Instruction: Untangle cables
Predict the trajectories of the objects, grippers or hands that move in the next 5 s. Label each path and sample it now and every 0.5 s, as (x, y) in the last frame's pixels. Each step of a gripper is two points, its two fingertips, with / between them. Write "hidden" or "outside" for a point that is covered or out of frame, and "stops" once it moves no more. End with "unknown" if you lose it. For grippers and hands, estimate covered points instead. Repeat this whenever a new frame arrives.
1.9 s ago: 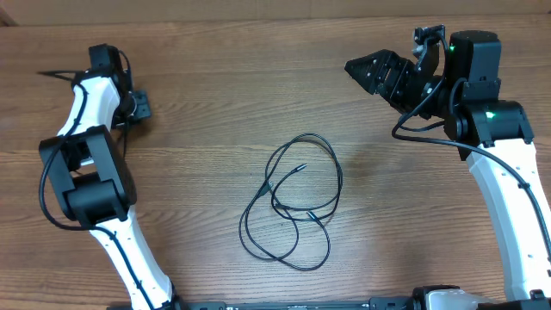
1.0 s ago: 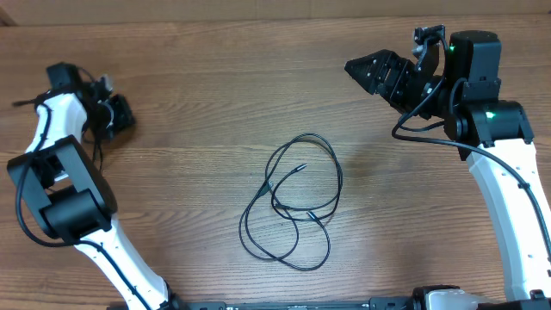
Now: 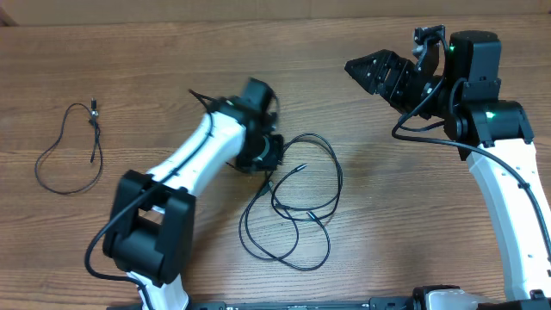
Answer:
robot's left gripper: (275, 167)/(275, 167) (290, 179)/(292, 179) (290, 177)/(291, 177) (287, 177)/(291, 177) (284, 176)/(292, 176) (282, 175)/(294, 176) (279, 175)/(298, 176) (275, 174)/(302, 176) (280, 175)/(297, 176) (286, 174)/(292, 174) (286, 174)/(291, 174)
robot's right gripper: (350, 69)/(376, 86) (350, 69)/(376, 86) (350, 69)/(376, 86) (350, 69)/(376, 86) (350, 69)/(376, 86) (350, 68)/(376, 84) (350, 68)/(376, 84) (350, 68)/(376, 84) (349, 80)/(375, 99) (342, 98)/(370, 119) (344, 104)/(372, 126)

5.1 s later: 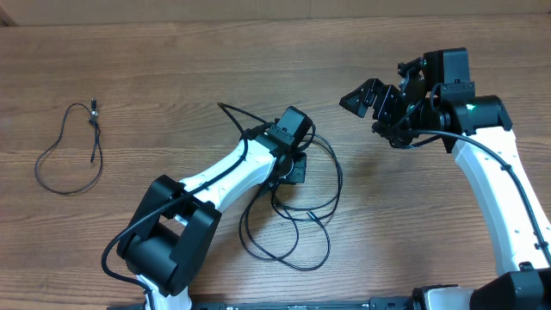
robot's right gripper: (344, 104)/(372, 126) (344, 117)/(374, 139) (345, 120)/(375, 141) (333, 126)/(367, 145) (324, 132)/(360, 147) (322, 134)/(359, 149) (319, 142)/(355, 157) (318, 148)/(354, 164) (320, 149)/(356, 164) (321, 156)/(356, 170) (322, 171)/(355, 186)

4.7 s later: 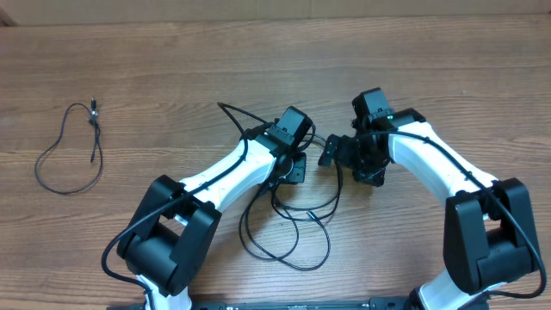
robot's left gripper: (284, 174)/(292, 174) (284, 174)/(292, 174) (284, 174)/(292, 174) (287, 174)/(288, 174) (283, 173)/(292, 174) (269, 172)/(307, 175) (269, 172)/(307, 175) (269, 172)/(307, 175) (265, 175)/(292, 179) (267, 153)/(271, 153) (257, 191)/(266, 191)
robot's right gripper: (321, 164)/(356, 178) (321, 170)/(355, 185) (321, 170)/(355, 185) (321, 169)/(354, 185) (321, 170)/(354, 185) (321, 170)/(354, 185) (321, 170)/(354, 185) (321, 170)/(354, 185) (338, 180)/(340, 181) (320, 171)/(352, 186) (320, 170)/(353, 186)

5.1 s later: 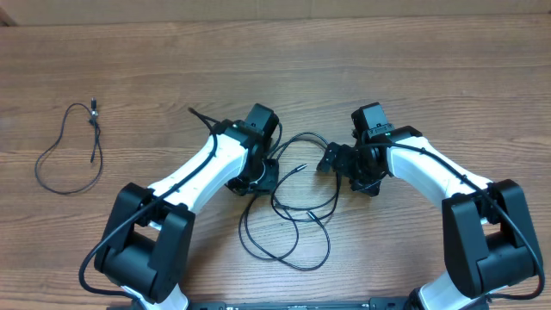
long black cable bundle: (292, 202) (292, 202) (292, 202) (292, 202) (292, 202) (292, 202) (292, 203) (292, 204) (292, 205) (288, 198) (279, 166)
robot's left gripper: (260, 188)/(268, 188) (263, 163)/(269, 163) (264, 166)/(267, 166) (263, 172)/(266, 172) (262, 172)/(268, 172) (266, 171)/(266, 171) (266, 171)/(266, 171) (269, 173)/(269, 173) (265, 179)/(265, 179) (263, 147)/(263, 147) (245, 114)/(245, 114)

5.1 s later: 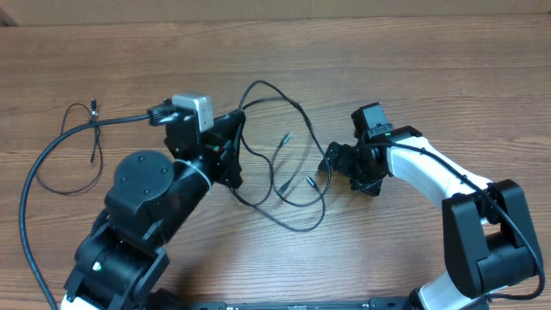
long black cable bundle: (277, 160) (274, 164) (272, 165) (270, 163) (266, 167) (264, 173) (268, 173) (267, 171) (266, 170) (265, 172) (265, 179)
robot's left gripper: (241, 115)/(241, 115) (245, 122)/(245, 122) (241, 121)/(242, 121) (239, 116)/(239, 116) (223, 124)/(223, 124) (228, 123)/(228, 123) (238, 126)/(239, 127) (240, 129)/(240, 129) stops
robot's right gripper: (322, 169)/(355, 186) (320, 166)/(343, 175) (318, 175)/(334, 179) (302, 180)/(316, 180) (300, 172)/(318, 172) (315, 160)/(331, 164) (298, 176)/(310, 174) (284, 188)/(290, 179) (275, 162)/(279, 155) (278, 157)/(278, 157) (295, 159)/(304, 158)

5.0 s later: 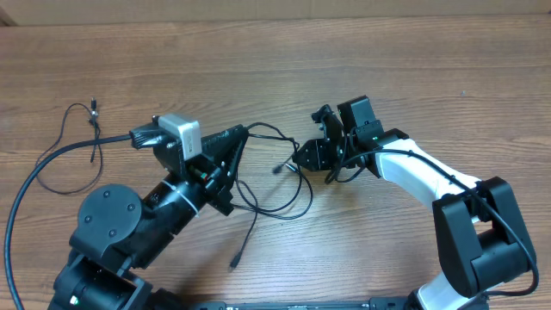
long black cable bundle: (265, 179) (266, 186) (265, 186) (258, 183) (255, 182) (253, 181) stops
robot's left gripper: (244, 130)/(244, 130) (243, 131)/(243, 131) (238, 130)/(239, 130) (222, 121)/(223, 121) (212, 119)/(213, 119) (212, 119)/(212, 119) (212, 120)/(212, 120) (212, 120)/(212, 120) (208, 118)/(209, 118) (209, 119)/(209, 119) (216, 116)/(216, 116)
robot's right gripper: (295, 159)/(304, 158) (302, 166)/(332, 171) (312, 184)/(325, 188) (292, 199)/(306, 199) (290, 197)/(304, 197) (298, 204)/(313, 206) (288, 204)/(299, 204) (294, 198)/(297, 199) (293, 186)/(306, 187) (300, 205)/(317, 207) (281, 202)/(294, 202)

